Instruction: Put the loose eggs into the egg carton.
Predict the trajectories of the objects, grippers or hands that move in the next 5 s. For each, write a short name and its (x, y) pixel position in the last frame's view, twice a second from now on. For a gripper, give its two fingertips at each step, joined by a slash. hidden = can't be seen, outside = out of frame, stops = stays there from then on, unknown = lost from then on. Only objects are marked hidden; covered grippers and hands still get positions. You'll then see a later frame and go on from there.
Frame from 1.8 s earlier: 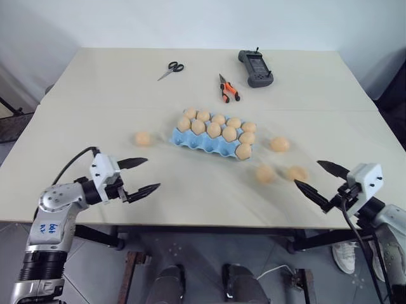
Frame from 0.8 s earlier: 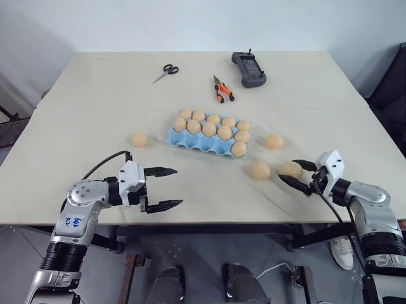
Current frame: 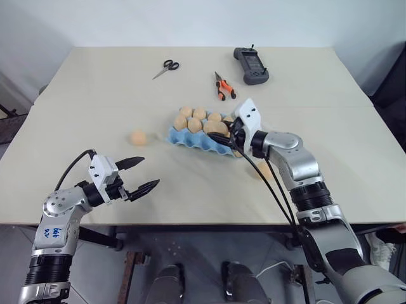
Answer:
brown egg: (216, 129) (222, 144) (219, 146) hidden hidden (217, 146) stops
brown egg: (264, 170) (264, 171) (259, 169) (244, 160) (226, 148) (207, 130) (205, 137) (203, 144) stops
left gripper: (145, 158)/(160, 180) (148, 155)/(163, 177) (161, 159)/(173, 184) (152, 158)/(166, 181) (138, 155)/(155, 176) (124, 154)/(145, 172) (129, 153)/(148, 172) (134, 153)/(152, 173) (150, 156)/(164, 179) (171, 158)/(182, 182) (170, 158)/(182, 182)
right gripper: (222, 122)/(207, 134) (240, 135)/(225, 156) (287, 165)/(268, 186) (271, 159)/(254, 177) (239, 143)/(224, 159) (208, 121)/(197, 135) (255, 132)/(238, 149) (302, 144)/(280, 163) (312, 147)/(288, 163) (284, 137)/(265, 150) (275, 133)/(257, 146)

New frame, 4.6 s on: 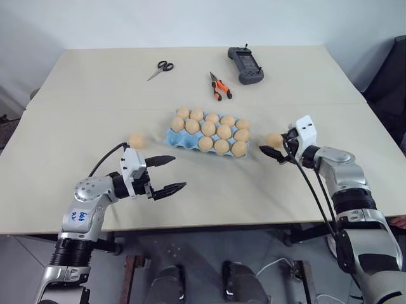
brown egg: (221, 146) (220, 146) (218, 146) (216, 146) (215, 146) (214, 146) (210, 146) (204, 145) stops
brown egg: (206, 144) (204, 144) (202, 143) (200, 143) (199, 143) (198, 144) (194, 144) (188, 143) stops
brown egg: (273, 140) (265, 135) (257, 129) (251, 129) (251, 132) (251, 135) (236, 131) (179, 124) (176, 131) (173, 137) (171, 141)
brown egg: (136, 141) (135, 141) (133, 142) (131, 143) (130, 143) (129, 143) (125, 145) stops
left gripper: (176, 158)/(187, 183) (169, 158)/(181, 182) (162, 158)/(175, 181) (157, 158)/(171, 180) (154, 158)/(169, 180) (151, 157)/(167, 179) (139, 157)/(157, 178) (127, 159)/(146, 178) (115, 162)/(137, 179) (104, 164)/(127, 180) (72, 177)/(101, 187)
right gripper: (278, 136)/(259, 147) (274, 132)/(256, 145) (271, 129)/(253, 144) (265, 125)/(250, 141) (259, 127)/(247, 142) (253, 129)/(243, 143) (235, 125)/(224, 138) (184, 118)/(172, 134) (211, 134)/(200, 153) (239, 149)/(227, 173) (259, 155)/(246, 182)

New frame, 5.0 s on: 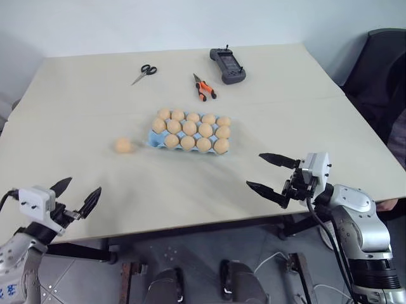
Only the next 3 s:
brown egg: (204, 144) (212, 144) (211, 144) (211, 144) (214, 144) (212, 144) (210, 144)
brown egg: (187, 143) (196, 142) (195, 142) (195, 142) (198, 142) (196, 142) (194, 142)
brown egg: (171, 141) (180, 140) (179, 140) (180, 140) (182, 139) (180, 140) (178, 140)
brown egg: (123, 145) (132, 143) (130, 141) (133, 141) (152, 127) (159, 133) (163, 137)
left gripper: (72, 177)/(101, 187) (97, 156)/(124, 165) (115, 127)/(140, 134) (125, 136)/(148, 141) (148, 120)/(163, 125) (152, 117)/(171, 128) (149, 118)/(170, 134)
right gripper: (259, 155)/(246, 182) (254, 151)/(240, 179) (243, 147)/(231, 176) (241, 148)/(228, 175) (242, 146)/(229, 174) (242, 143)/(229, 171) (242, 142)/(228, 170)

